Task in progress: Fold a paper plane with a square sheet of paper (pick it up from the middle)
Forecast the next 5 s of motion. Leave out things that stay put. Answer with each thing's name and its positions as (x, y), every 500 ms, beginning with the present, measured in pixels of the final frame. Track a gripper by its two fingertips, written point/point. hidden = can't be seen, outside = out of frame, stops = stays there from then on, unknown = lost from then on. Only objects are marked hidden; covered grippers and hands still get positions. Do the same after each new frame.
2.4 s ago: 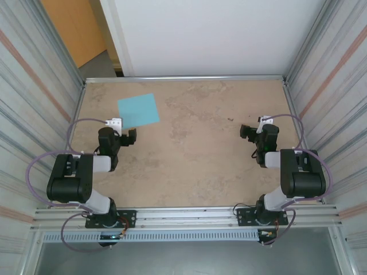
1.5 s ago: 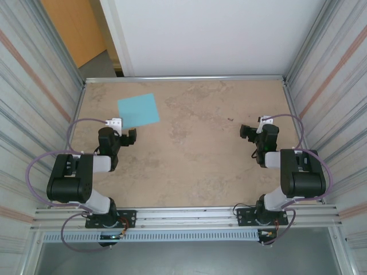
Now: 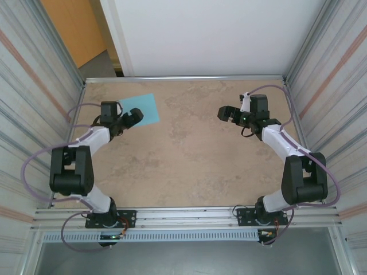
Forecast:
light blue paper sheet: (138, 111) (138, 111) (141, 112) (167, 134) (187, 152) (186, 152) stops
robot's left gripper: (126, 124)/(140, 115) (138, 117)/(145, 111) (142, 119)/(147, 115) (169, 143)/(173, 141) (186, 159)/(190, 156) (176, 147)/(179, 146) (174, 153)/(177, 152) (173, 156)/(176, 155) (171, 154)/(172, 153) (172, 154)/(173, 154) (175, 153)/(176, 153)
robot's right gripper: (220, 112)/(235, 116) (221, 115)/(236, 119) (221, 117)/(237, 121) (221, 117)/(237, 122) (212, 123)/(224, 128) (200, 146)/(207, 149) (198, 145)/(204, 148) (196, 143)/(203, 145) (199, 146)/(202, 147) (199, 148)/(201, 149) (194, 147)/(196, 148)

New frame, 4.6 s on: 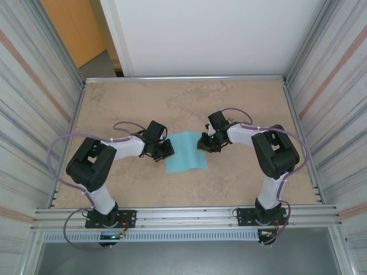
light blue paper sheet: (185, 152) (185, 150) (184, 150) (182, 150) (180, 151) (176, 145) (178, 137) (180, 133) (180, 133) (181, 134) (194, 131)
robot's left gripper: (172, 154)/(173, 154) (176, 153)/(176, 153) (176, 153)/(181, 149) (175, 152)/(185, 145) (175, 152)/(183, 147) (173, 150)/(176, 148) (176, 135)/(178, 133) (178, 133)/(180, 132) (176, 133)/(178, 132) (175, 134)/(177, 132) (162, 139)/(170, 132)
robot's right gripper: (198, 148)/(200, 149) (193, 147)/(195, 148) (191, 148)/(193, 148) (190, 148)/(192, 148) (185, 150)/(187, 151) (190, 145)/(195, 147) (191, 126)/(197, 130) (186, 131)/(190, 134) (187, 131)/(189, 133) (188, 133)/(188, 133) (200, 128)/(200, 128)

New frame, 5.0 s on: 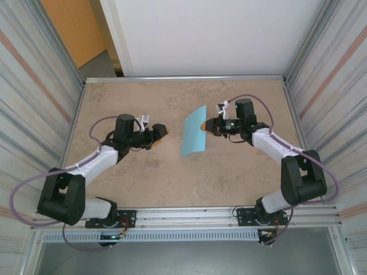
light blue paper sheet: (194, 131) (194, 136) (189, 143) (186, 147) stops
robot's left gripper: (161, 139)/(169, 132) (157, 141)/(167, 133) (159, 150)/(169, 142) (170, 153)/(179, 147) (176, 150)/(185, 147) (178, 151)/(185, 149) (178, 151)/(185, 150) stops
robot's right gripper: (201, 127)/(201, 127) (190, 128)/(191, 129) (183, 139)/(183, 139) (186, 140)/(187, 140) (190, 143)/(190, 143) (191, 143)/(192, 143) (201, 138)/(204, 140) (208, 135)/(211, 137) (209, 136)/(213, 138) (209, 137)/(213, 139) (199, 142)/(201, 143)

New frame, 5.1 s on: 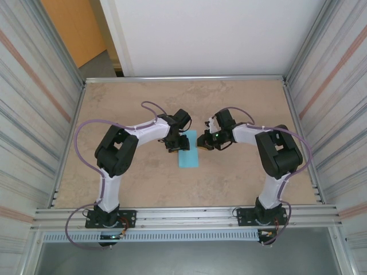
robot's left gripper: (177, 153)/(185, 152) (177, 153)/(185, 152) (177, 153)/(185, 153) (177, 153)/(186, 153) (175, 147)/(183, 146) (189, 147)/(191, 146) (190, 151)/(191, 151) (182, 151)/(183, 151) (178, 147)/(179, 146) (184, 146)/(185, 146) (176, 142)/(177, 141)

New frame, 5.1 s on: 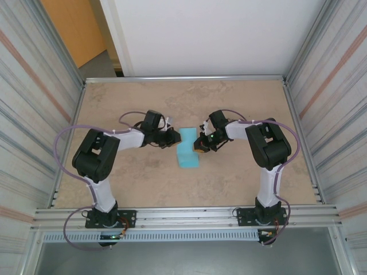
robot's left gripper: (181, 141)/(182, 140) (185, 139)/(186, 139) (170, 130)/(171, 129) (186, 133)/(187, 133) (180, 133)/(182, 132) (180, 128)/(181, 127) (184, 154)/(185, 153) (182, 158)/(183, 158) (177, 159)/(178, 158) (183, 162)/(184, 161) (176, 169)/(177, 169)

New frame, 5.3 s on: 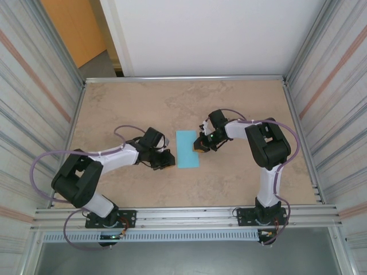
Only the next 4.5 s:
robot's left gripper: (173, 165)/(175, 164) (176, 152)/(181, 150) (181, 145)/(186, 142) stops
robot's right gripper: (194, 150)/(194, 150) (196, 139)/(200, 141) (203, 148)/(210, 152) (201, 149)/(209, 152) (199, 154)/(205, 157) (197, 162)/(201, 164) (195, 163)/(199, 165) (195, 164)/(200, 166) (194, 163)/(198, 164) (192, 160)/(196, 162)

